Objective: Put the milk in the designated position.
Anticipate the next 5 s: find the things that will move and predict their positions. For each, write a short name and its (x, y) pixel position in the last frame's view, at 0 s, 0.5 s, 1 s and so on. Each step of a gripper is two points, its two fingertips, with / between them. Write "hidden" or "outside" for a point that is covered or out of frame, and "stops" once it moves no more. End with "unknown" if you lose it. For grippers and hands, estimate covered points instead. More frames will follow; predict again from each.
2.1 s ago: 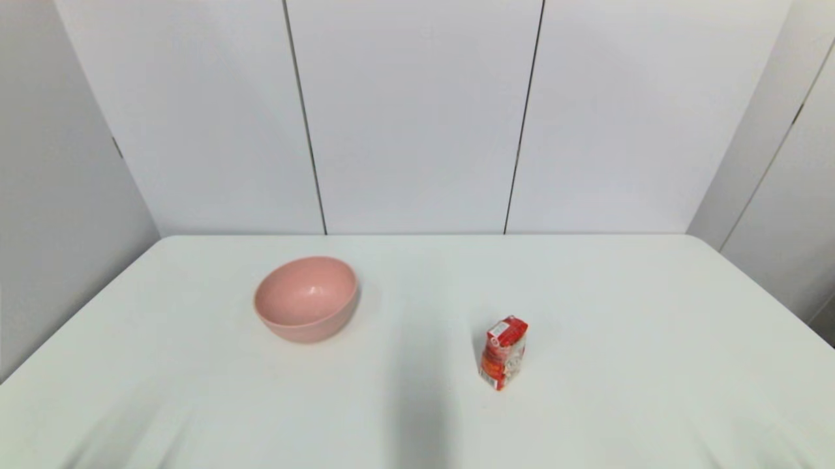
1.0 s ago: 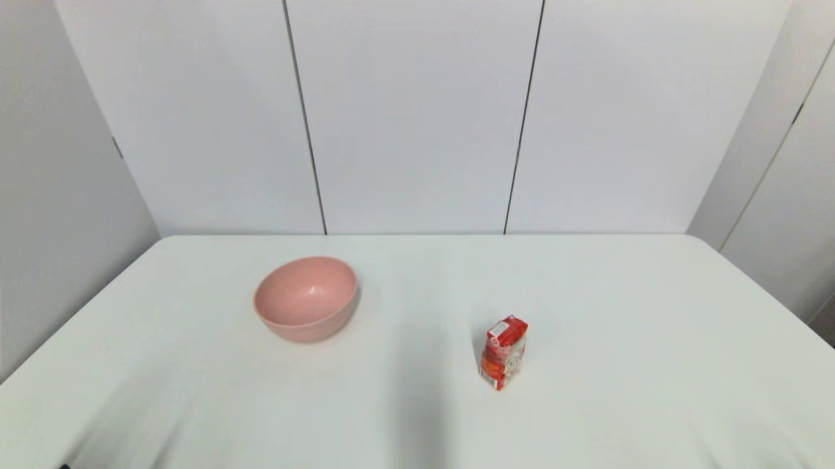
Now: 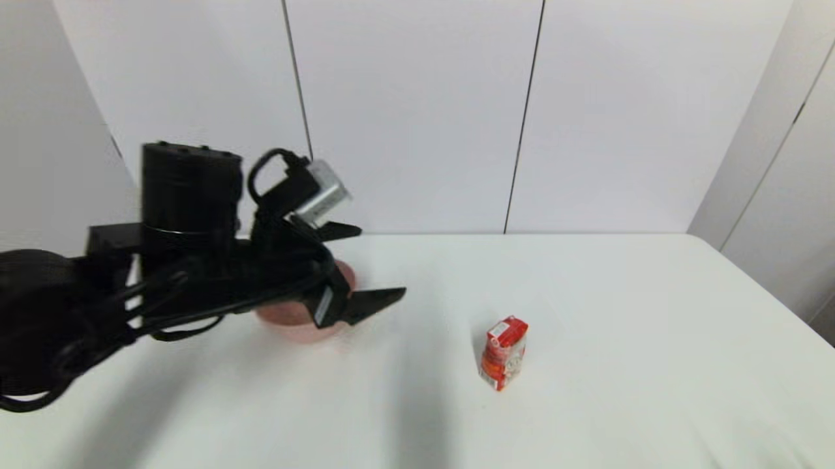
red milk carton: (504, 352) (504, 352) (504, 352) (504, 352) (505, 333) (507, 298) (491, 253) (367, 157) (335, 184) (324, 203) (322, 217)
robot's left gripper: (359, 235)/(402, 290) (434, 274)/(478, 329) (468, 316)/(512, 376) (481, 312)/(525, 370) (491, 325)/(517, 359) (499, 336)/(508, 347) (496, 234)/(507, 242) (365, 147)/(374, 152) (338, 179)/(344, 184) (329, 197)/(333, 204) (324, 213)/(327, 219)

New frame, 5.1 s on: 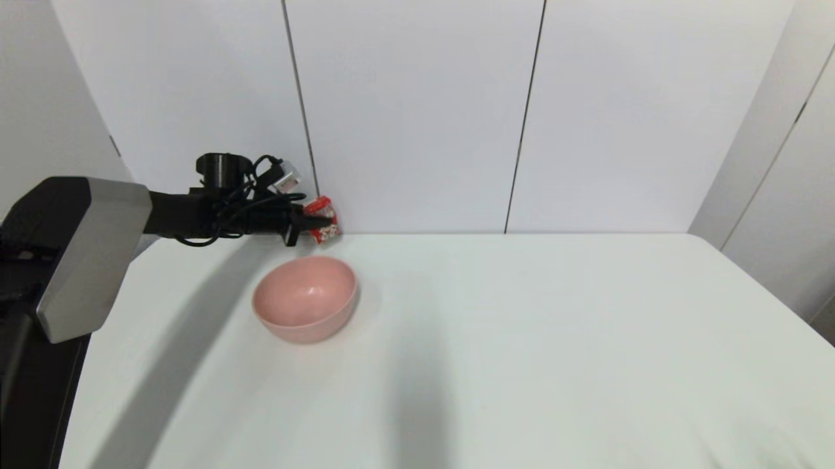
robot's left gripper: (324, 214)/(328, 220) (322, 215)/(331, 230) (319, 210)/(333, 233) (295, 176)/(316, 202) (236, 129)/(274, 157) (96, 186)/(171, 220) outside/(69, 406) outside outside stops

